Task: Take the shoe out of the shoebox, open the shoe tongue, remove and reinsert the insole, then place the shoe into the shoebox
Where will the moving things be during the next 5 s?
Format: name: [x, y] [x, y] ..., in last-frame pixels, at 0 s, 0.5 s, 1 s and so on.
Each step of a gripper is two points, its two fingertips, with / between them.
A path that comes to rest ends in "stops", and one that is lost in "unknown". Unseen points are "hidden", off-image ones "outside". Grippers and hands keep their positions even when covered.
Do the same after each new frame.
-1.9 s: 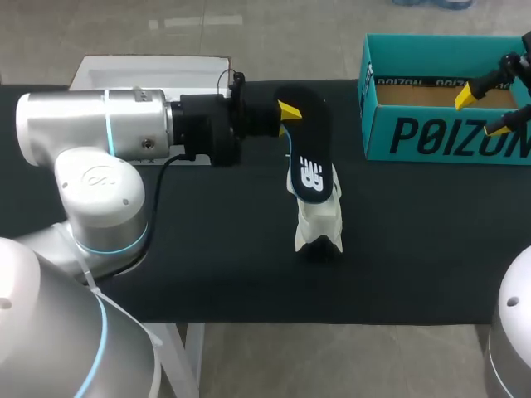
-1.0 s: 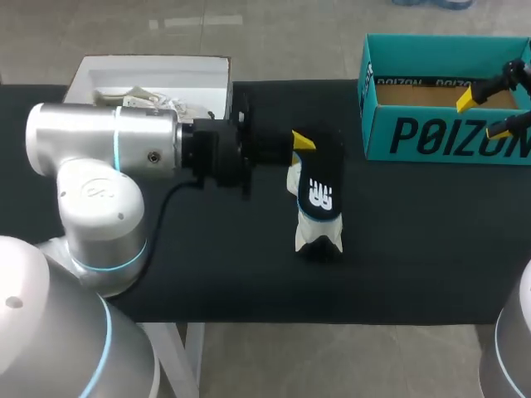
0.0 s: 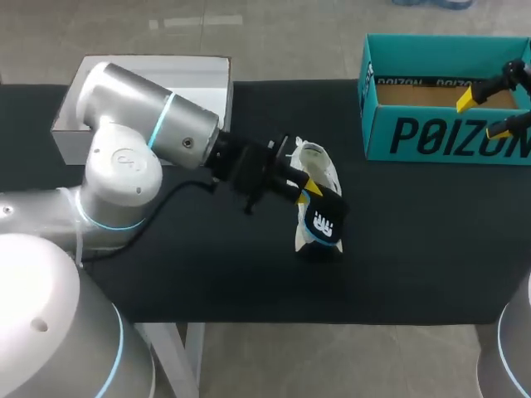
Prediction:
black insole with blue edge: [324, 209] [326, 210] [325, 211] [323, 218] [324, 212] [324, 216] [323, 214] [321, 208] [319, 206] [318, 204] [316, 200]
robot's left gripper: [319, 197]/[318, 199] [327, 203]/[326, 205] [326, 202]/[325, 204] [319, 213]/[318, 215] [319, 203]/[318, 204] [323, 202]/[316, 213] [322, 212]/[319, 215] [315, 205]/[314, 207] [325, 202]/[315, 214] [315, 214]/[314, 216] [312, 203]/[311, 205]

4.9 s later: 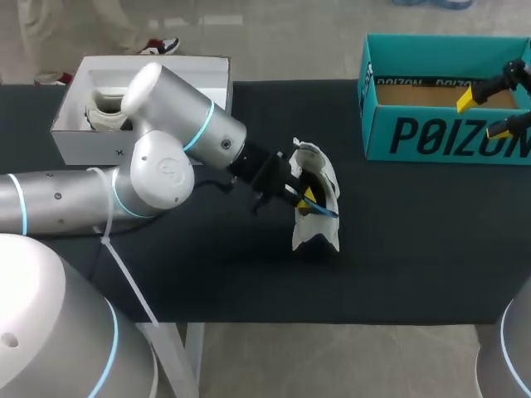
robot's left gripper: [313, 205]/[312, 206] [320, 199]/[313, 211] [315, 211]/[313, 213] [315, 199]/[313, 203] [319, 199]/[308, 218] [313, 208]/[312, 209] [313, 203]/[312, 204] [314, 200]/[307, 213] [310, 213]/[310, 213] [312, 194]/[312, 194] [305, 193]/[305, 193]

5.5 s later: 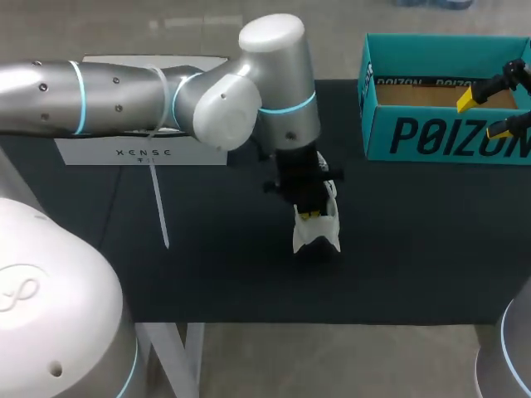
robot's left gripper: [311, 220]/[311, 220] [320, 234]/[320, 234] [323, 203]/[323, 203] [314, 188]/[314, 188] [311, 188]/[309, 189] [324, 189]/[298, 193] [328, 184]/[289, 191] [328, 172]/[288, 178] [320, 143]/[286, 151] [317, 150]/[311, 151] [315, 176]/[315, 176]

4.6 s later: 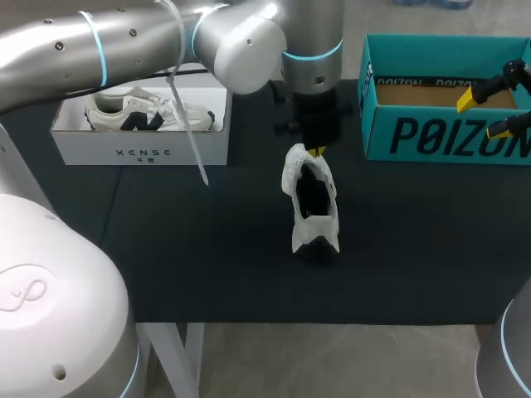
white sneaker with black logo: [313, 200] [313, 200] [313, 200] [313, 200] [313, 200] [313, 200] [313, 200] [313, 200] [308, 184] [303, 165] [297, 146]
robot's left gripper: [316, 154]/[314, 154] [322, 176]/[322, 176] [301, 160]/[301, 160] [308, 178]/[308, 178] [317, 171]/[317, 171] [318, 180]/[318, 180] [325, 190]/[325, 206] [320, 209]/[322, 245] [317, 226]/[320, 262] [312, 240]/[313, 254] [299, 204]/[299, 209]

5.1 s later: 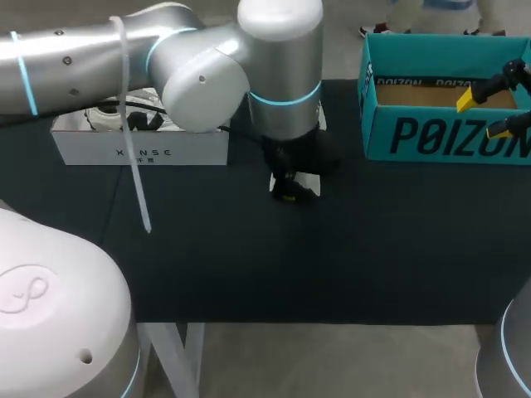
black insole with blue edge: hidden hidden hidden [251, 120] [226, 105] [202, 90] [176, 77] [152, 58] [144, 45] [147, 54] [153, 69]
white sneaker with black logo: [296, 142] [310, 144] [297, 145] [251, 112] [227, 99] [203, 85] [178, 73] [153, 52] [145, 40] [148, 49] [153, 63]
robot's left gripper: [293, 193]/[292, 199] [272, 193]/[267, 198] [238, 170]/[230, 172] [168, 113]/[161, 112] [129, 81]/[121, 81] [131, 75]/[124, 75] [110, 66]/[103, 64] [94, 51]/[87, 50] [79, 34]/[73, 32] [87, 42]/[81, 41] [95, 54]/[89, 53]

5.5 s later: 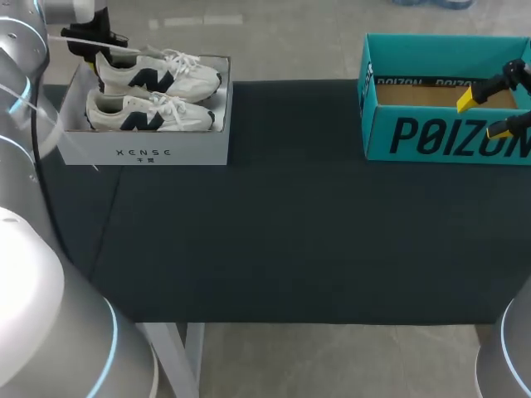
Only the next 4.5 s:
robot's left gripper: [103, 71]/[97, 70] [106, 87]/[97, 85] [114, 66]/[80, 63] [107, 38]/[70, 39] [107, 16]/[74, 26] outside/[68, 15] [85, 0]/[83, 20] [79, 10]/[94, 24] [76, 19]/[105, 20] [63, 59]/[100, 54]

